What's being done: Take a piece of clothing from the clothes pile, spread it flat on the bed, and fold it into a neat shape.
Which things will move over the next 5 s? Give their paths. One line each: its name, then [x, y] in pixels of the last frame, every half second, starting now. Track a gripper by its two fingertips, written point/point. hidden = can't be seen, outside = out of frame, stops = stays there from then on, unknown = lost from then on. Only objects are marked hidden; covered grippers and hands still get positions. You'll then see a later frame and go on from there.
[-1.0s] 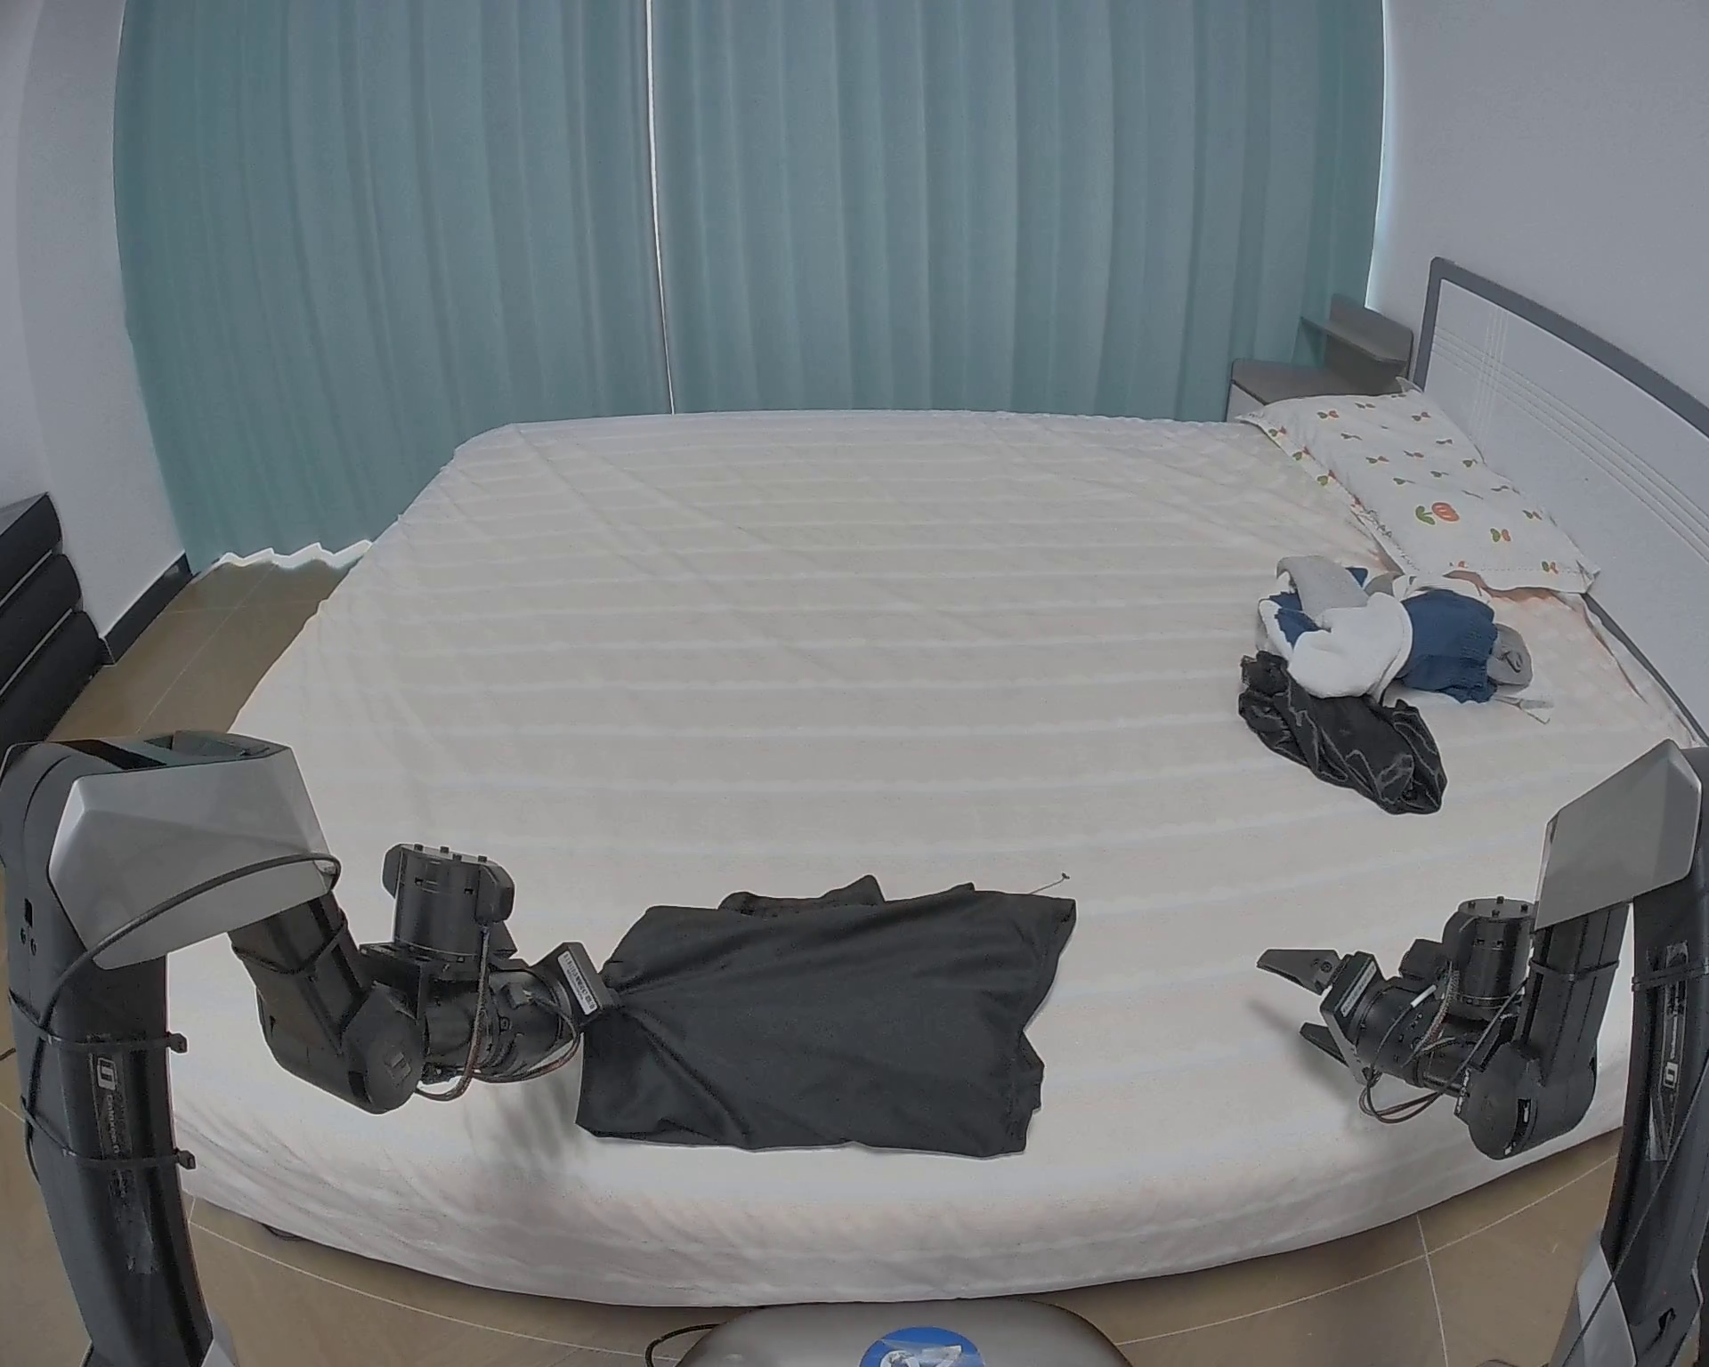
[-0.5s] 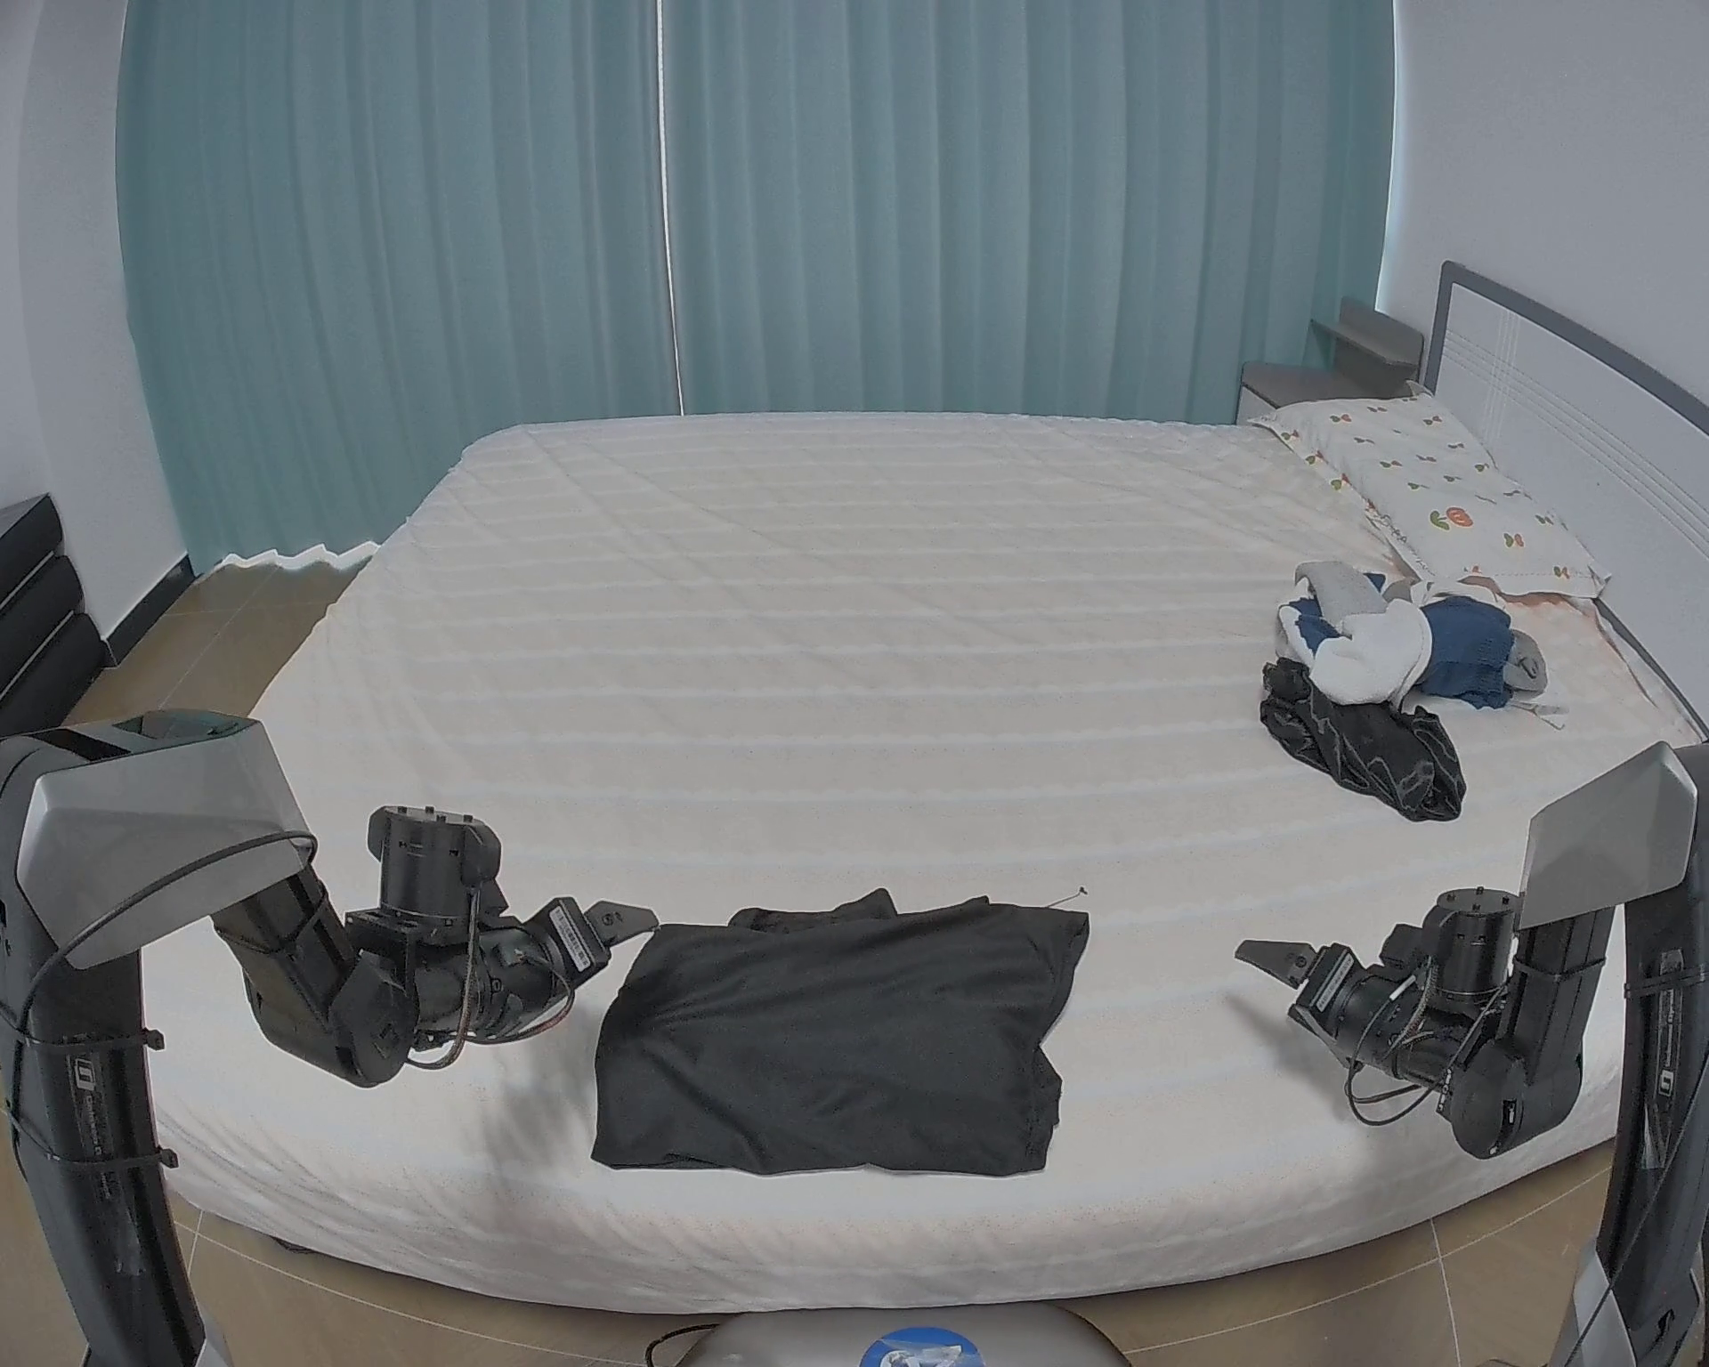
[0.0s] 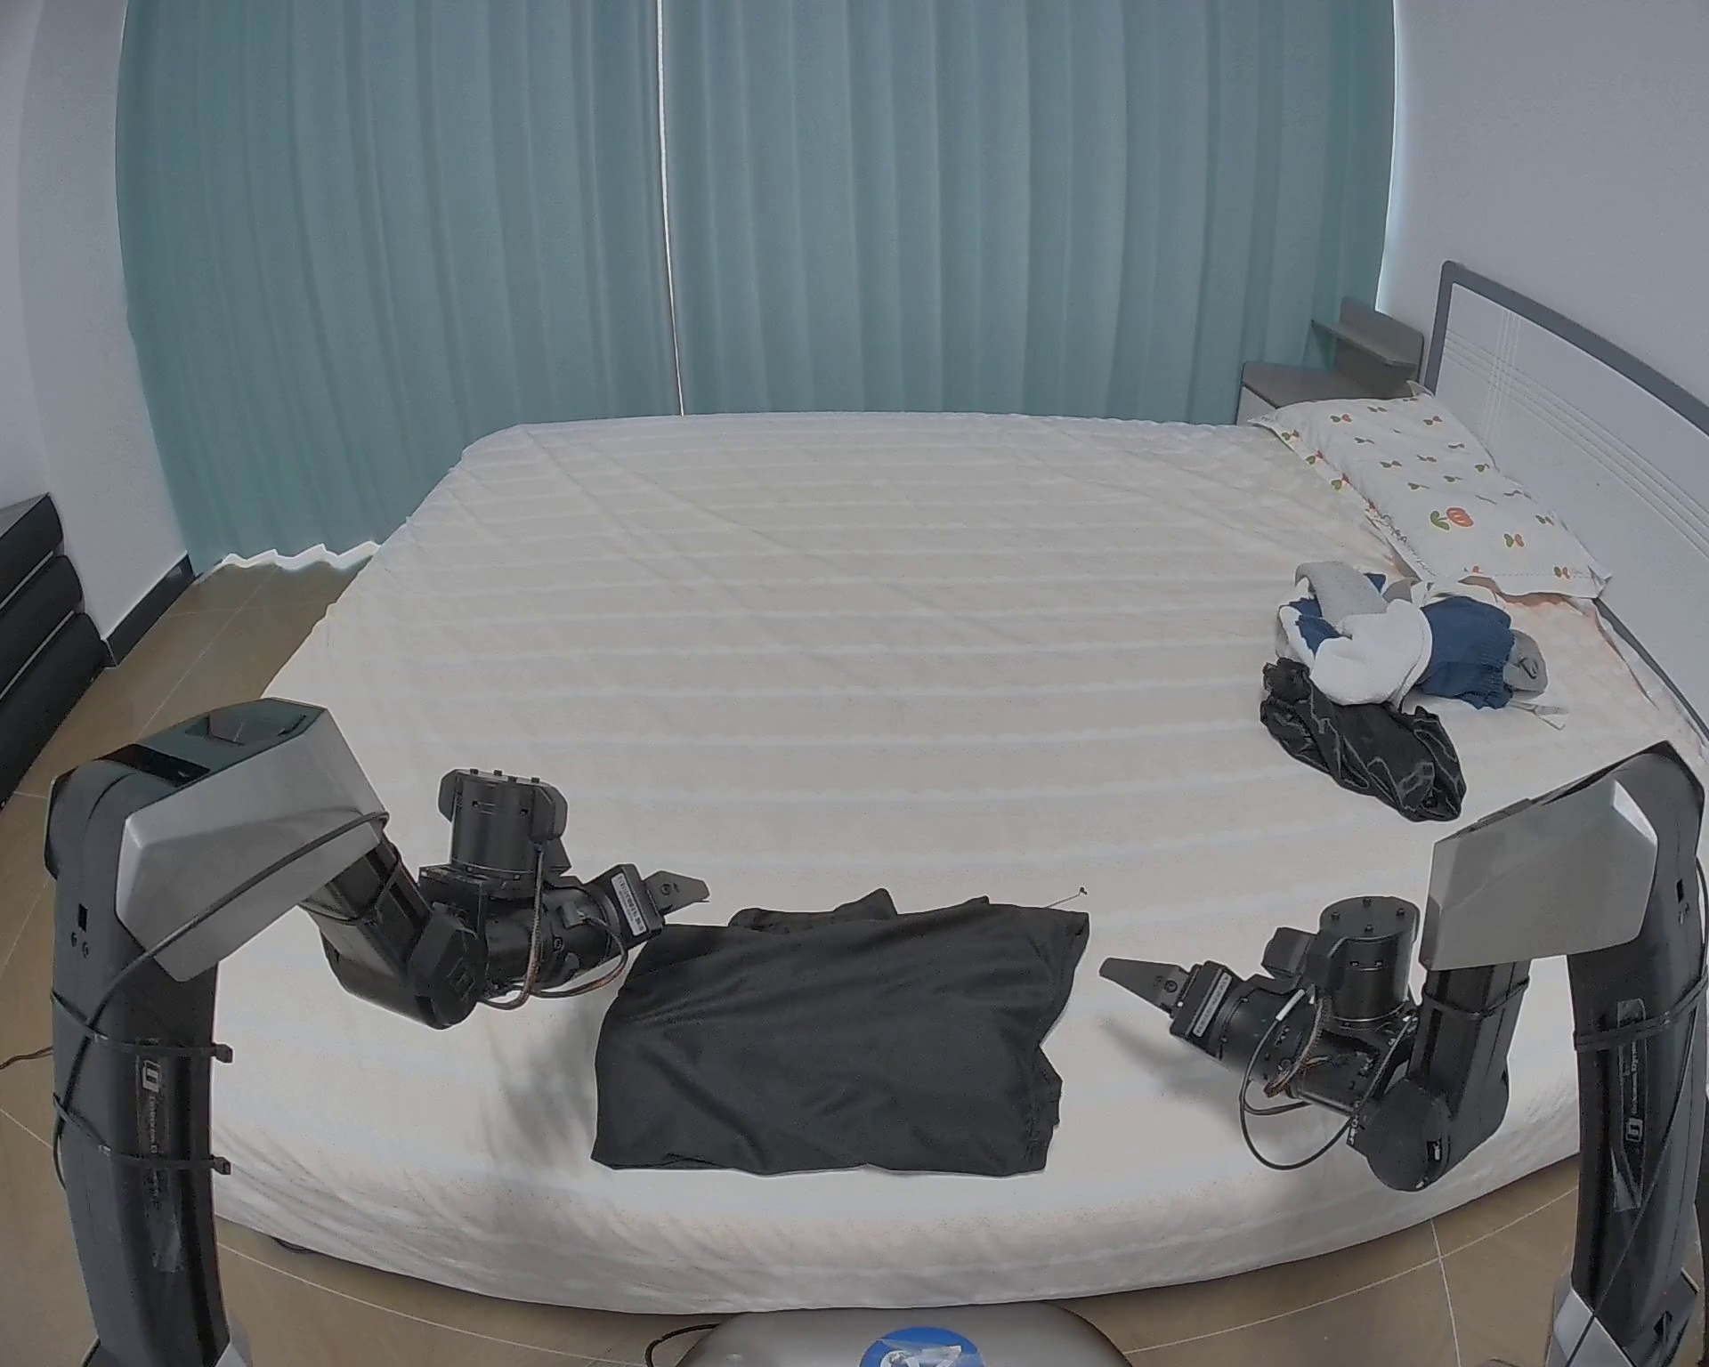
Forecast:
robot's left gripper: [616, 938]/[704, 890] [673, 916]/[679, 912] [640, 880]/[645, 877] [635, 888]/[640, 885] [633, 899]/[637, 895] [633, 902]/[637, 898] [633, 903]/[638, 900] [632, 904]/[637, 901] [630, 907]/[639, 901] [589, 930]/[667, 865] [516, 840]/[582, 756]
robot's right gripper: [1114, 954]/[1180, 1000] [1073, 967]/[1143, 1009] [1049, 947]/[1123, 986] [1019, 900]/[1084, 937] [1052, 855]/[1056, 858] [1016, 879]/[1087, 917] [1022, 894]/[1061, 915] [1048, 853]/[1053, 856] [1014, 833]/[1082, 872] [1042, 905]/[1122, 944] [1127, 1000]/[1211, 1023]

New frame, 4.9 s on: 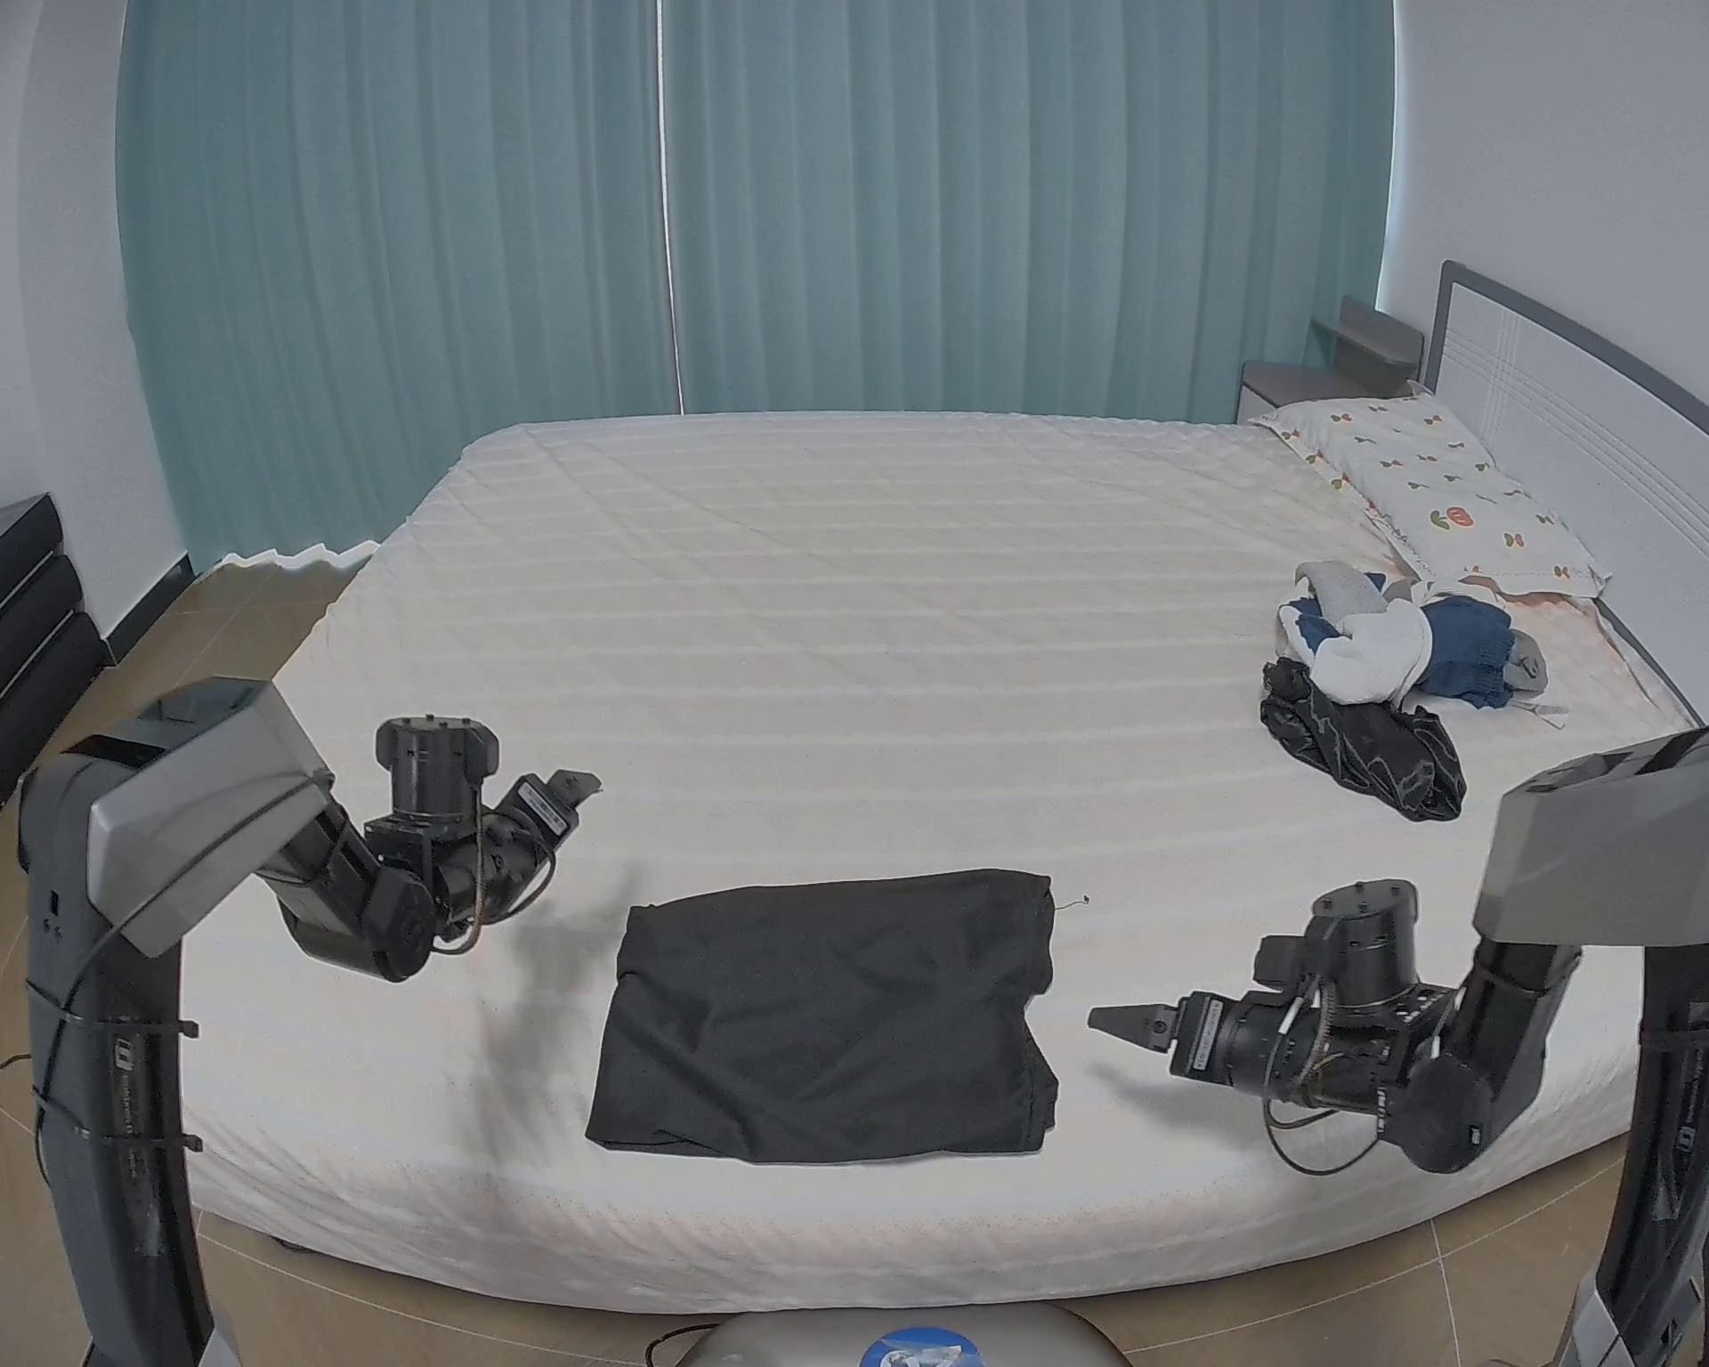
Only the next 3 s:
robot's left gripper: [532, 866]/[599, 785] [427, 850]/[504, 763] [257, 866]/[350, 803] [70, 983]/[171, 972] [6, 1093]/[116, 1127] [80, 1142]/[202, 1204] [78, 1139]/[200, 1203]
robot's right gripper: [1097, 1004]/[1183, 1028] [1313, 939]/[1385, 962] [1490, 1021]/[1557, 997] [1579, 1133]/[1657, 1056] [1610, 1144]/[1704, 1065] [1598, 1160]/[1695, 1082] [1596, 1161]/[1691, 1092]

